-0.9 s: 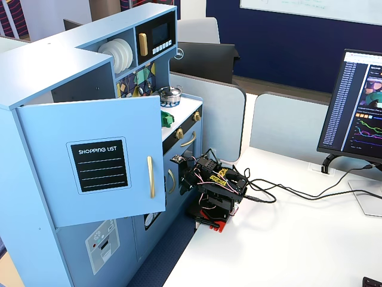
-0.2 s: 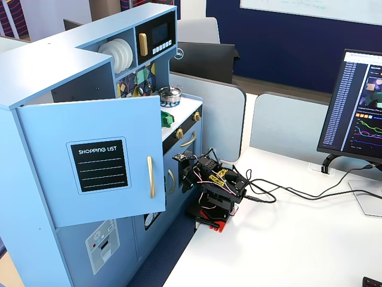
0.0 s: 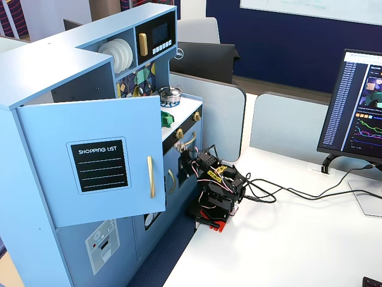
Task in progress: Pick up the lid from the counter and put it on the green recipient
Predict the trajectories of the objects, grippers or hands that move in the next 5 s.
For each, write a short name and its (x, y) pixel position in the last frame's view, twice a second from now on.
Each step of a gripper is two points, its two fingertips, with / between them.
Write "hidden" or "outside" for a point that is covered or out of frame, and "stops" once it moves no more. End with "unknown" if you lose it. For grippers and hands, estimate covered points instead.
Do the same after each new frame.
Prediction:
green toy pan: (158, 118) (158, 118) (158, 118) (158, 118) (158, 118) (157, 116) (150, 96) (135, 95) hidden hidden hidden
black robot gripper: (179, 186)/(180, 184) (171, 139)/(173, 137) (164, 126)/(166, 124) (160, 124)/(166, 120) (156, 123)/(164, 118) (157, 122)/(161, 119) (156, 101)/(159, 99) (144, 101)/(147, 98) (137, 109)/(139, 106) (136, 113)/(138, 111) (136, 115)/(138, 112)

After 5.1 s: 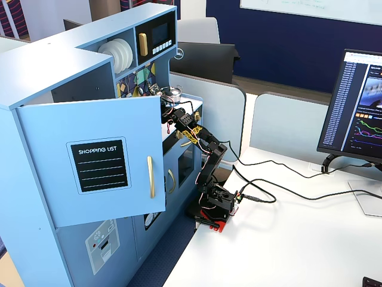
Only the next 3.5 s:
black robot gripper: (135, 115)/(138, 112) (135, 117)/(141, 112) (136, 117)/(143, 112) (139, 116)/(146, 110) (155, 129)/(159, 124) (164, 154)/(168, 150) (174, 179)/(176, 176) (180, 194)/(181, 192)

